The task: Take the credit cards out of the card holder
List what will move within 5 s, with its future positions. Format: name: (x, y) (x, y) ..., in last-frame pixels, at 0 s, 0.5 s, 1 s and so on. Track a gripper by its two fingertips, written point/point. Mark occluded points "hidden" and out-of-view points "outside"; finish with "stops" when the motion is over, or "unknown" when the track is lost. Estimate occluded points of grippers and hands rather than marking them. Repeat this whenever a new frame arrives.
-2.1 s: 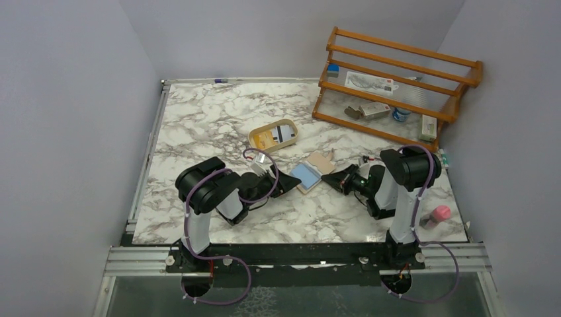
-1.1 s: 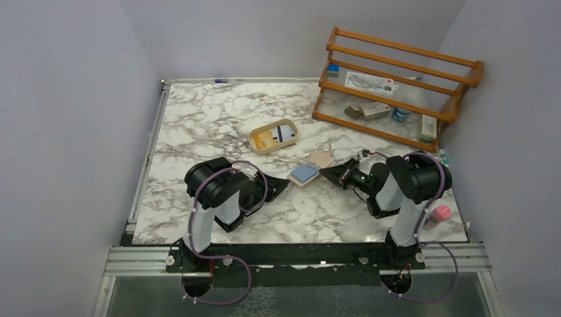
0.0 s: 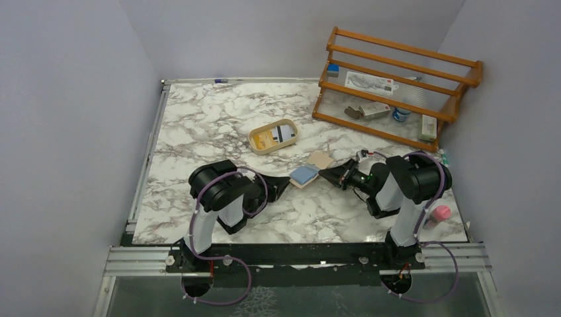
tan card holder with blue sleeves: (310, 169) (311, 169) (311, 169) (311, 169) (308, 165) (299, 159) (292, 168) (290, 169) stops
robot's left gripper: (288, 180)/(289, 177) (290, 178)/(290, 176) (299, 179)/(299, 177) (303, 177)/(303, 176) (302, 174)/(302, 174) (290, 167)/(290, 167) (281, 175)/(281, 175) stops
robot's right gripper: (319, 171)/(319, 172) (319, 172)/(319, 172) (319, 172)/(319, 172) (319, 172)/(319, 172) (319, 169)/(319, 173) (309, 166)/(317, 163) (304, 183)/(310, 189) (295, 180)/(298, 190) (288, 176)/(291, 185) (286, 170)/(288, 179) (286, 166)/(287, 175)

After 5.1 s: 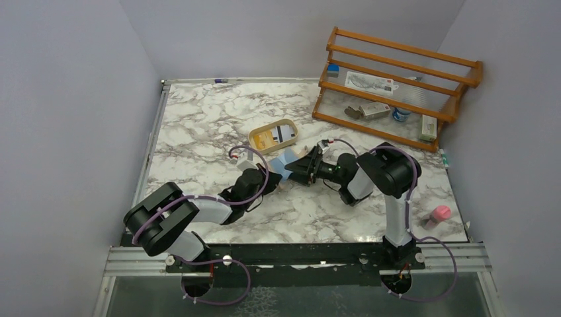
tan card holder with blue sleeves: (287, 167) (283, 167) (280, 167) (281, 169) (282, 168) (283, 167) (288, 170) (294, 179) (295, 183) stops
robot's left gripper: (281, 176)/(281, 176) (279, 186)/(286, 183) (277, 188)/(288, 183) (270, 181)/(276, 179) (271, 179)/(272, 178) (270, 177)/(270, 177) (275, 173)/(275, 173) (280, 183)/(280, 183) (281, 184)/(281, 184) (279, 185)/(279, 185) (277, 185)/(277, 185)
robot's right gripper: (286, 165)/(287, 174) (288, 158)/(289, 167) (290, 162)/(292, 171) (290, 162)/(292, 171) (289, 162)/(291, 171) (288, 163)/(290, 170) (275, 149)/(286, 147) (278, 165)/(290, 160) (280, 175)/(293, 169) (280, 176)/(294, 170) (282, 178)/(298, 171)

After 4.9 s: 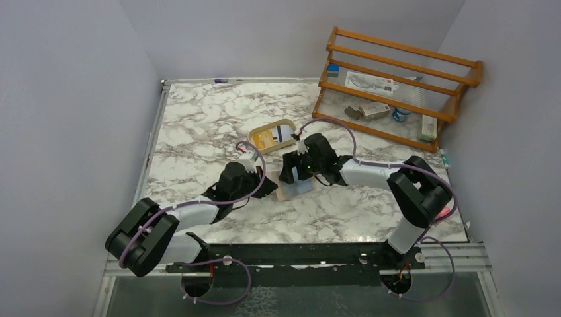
silver credit card: (288, 187) (287, 189) (284, 189) (282, 188) (280, 188) (277, 187) (275, 187) (273, 187) (273, 187) (276, 186) (280, 186)
robot's left gripper: (277, 185)/(277, 185) (275, 185)/(275, 185) (272, 188)/(272, 188) (270, 187)/(270, 187) (269, 187)/(269, 187) (266, 186)/(266, 186) stops
robot's right gripper: (281, 178)/(297, 171) (286, 178)/(304, 171) (283, 180)/(298, 173) (281, 195)/(294, 193) (276, 191)/(287, 192) (273, 187)/(282, 190) (271, 184)/(279, 189) (263, 186)/(271, 191) (261, 186)/(270, 192) (263, 186)/(271, 190) (273, 186)/(281, 189)

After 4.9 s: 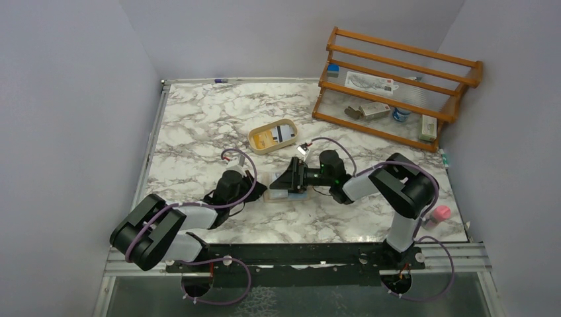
tan card holder with blue sleeves: (286, 188) (285, 187) (284, 187) (285, 187) (283, 188) (283, 188) (283, 188) (283, 188) (282, 182) (278, 172) (281, 182)
silver credit card: (279, 186) (285, 186) (291, 183) (288, 134) (285, 119) (284, 126) (284, 132) stops
robot's left gripper: (265, 186)/(265, 186) (265, 187)/(265, 187) (265, 187)/(265, 187) (264, 187)/(264, 187) (263, 188)/(263, 188) (263, 189)/(263, 189) (263, 189)/(263, 189) (262, 189)/(262, 189) (264, 179)/(264, 179) (263, 170)/(263, 170) (262, 180)/(262, 180)
robot's right gripper: (271, 185)/(278, 189) (277, 188)/(285, 191) (289, 189)/(289, 189) (287, 144)/(287, 144) (283, 127)/(283, 127) (285, 135)/(285, 135) (284, 137)/(289, 136) (286, 128)/(293, 126) (294, 120)/(302, 118) (287, 166)/(292, 164) (277, 174)/(282, 172)

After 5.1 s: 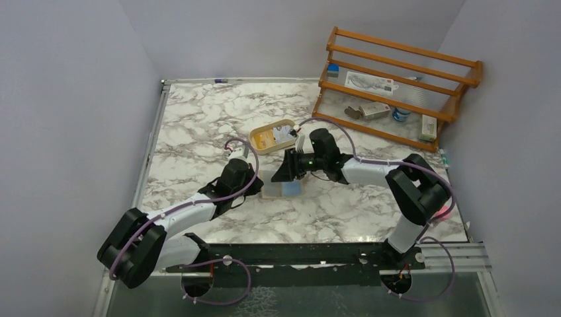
robot's right gripper: (273, 179)/(278, 177) (259, 173)/(265, 171) (257, 181)/(264, 179) (252, 178)/(258, 177) (253, 182)/(260, 181) (260, 186)/(266, 184) (271, 192)/(278, 189) (287, 188)/(298, 183) (265, 176)/(276, 170) (262, 186)/(273, 179) (261, 183)/(272, 176)

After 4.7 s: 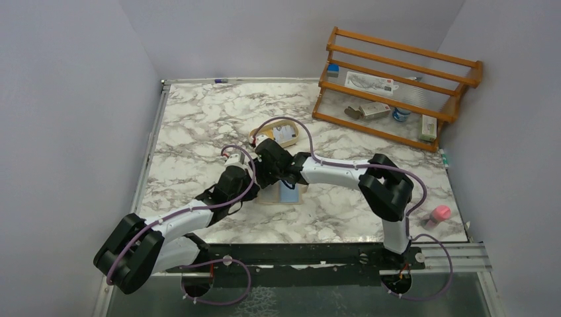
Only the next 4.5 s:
robot's right gripper: (259, 181)/(270, 174) (263, 185)/(274, 178) (274, 189)/(286, 182) (292, 187)/(306, 179) (273, 195)/(286, 186) (273, 205)/(285, 202) (267, 201)/(276, 202) (262, 198)/(270, 202) (270, 190)/(278, 194) (271, 189)/(279, 193)

